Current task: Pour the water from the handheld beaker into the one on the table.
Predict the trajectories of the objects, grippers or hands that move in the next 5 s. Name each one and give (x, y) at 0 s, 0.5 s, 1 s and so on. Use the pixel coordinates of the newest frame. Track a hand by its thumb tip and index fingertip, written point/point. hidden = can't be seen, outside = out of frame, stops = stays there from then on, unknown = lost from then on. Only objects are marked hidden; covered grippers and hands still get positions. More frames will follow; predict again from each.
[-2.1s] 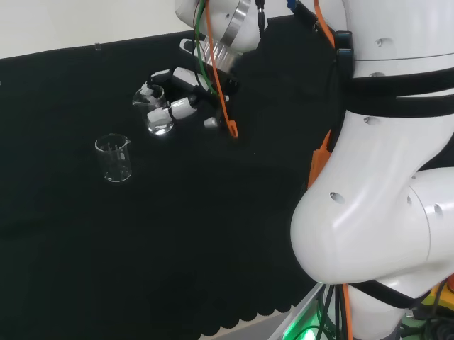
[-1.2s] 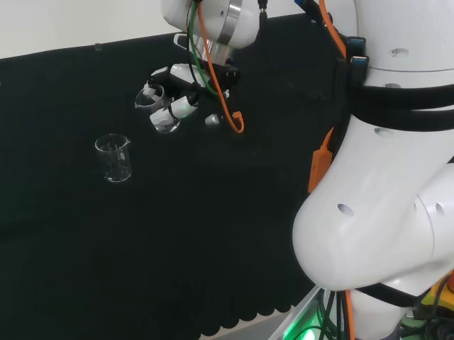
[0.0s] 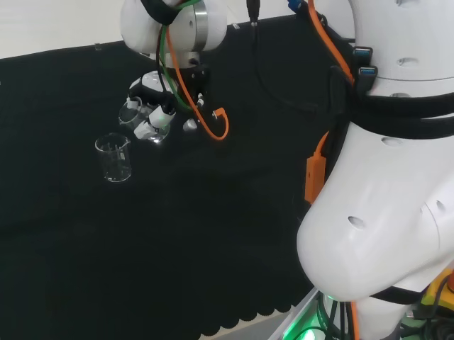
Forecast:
white and black robot hand: (137, 133)/(131, 103) (135, 135)/(129, 105) (134, 137)/(126, 107) (135, 138)/(125, 109) (137, 139)/(125, 110) (136, 140)/(125, 111) stops

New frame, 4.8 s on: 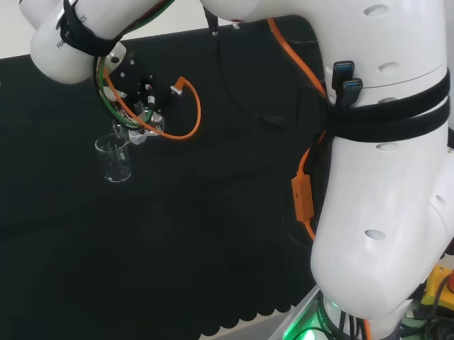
clear glass beaker: (138, 122) (138, 120) (136, 120) (136, 120) (136, 120) (135, 121) (133, 122) (133, 121) (131, 120) stops
white and black robot hand: (134, 141)/(121, 111) (134, 140)/(121, 110) (133, 140)/(119, 110) (133, 138)/(118, 110) (134, 139)/(119, 111) (133, 140)/(118, 112) (131, 140)/(116, 113) (132, 138)/(116, 112) (130, 137)/(114, 112) stops

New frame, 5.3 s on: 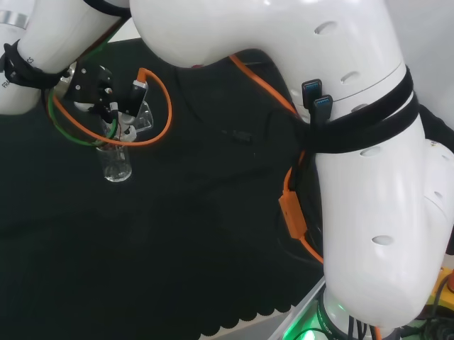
clear glass beaker: (127, 123) (125, 123) (124, 123) (124, 123) (124, 123) (124, 124) (124, 126) (124, 125) (124, 123) (126, 115) (127, 104)
white and black robot hand: (127, 139)/(110, 115) (124, 141)/(109, 116) (123, 141)/(108, 117) (124, 140)/(109, 117) (123, 140)/(108, 117) (124, 142)/(109, 118) (124, 143)/(108, 120) (124, 142)/(108, 119) (124, 140)/(109, 116) (126, 132)/(109, 107) (125, 123)/(111, 95)

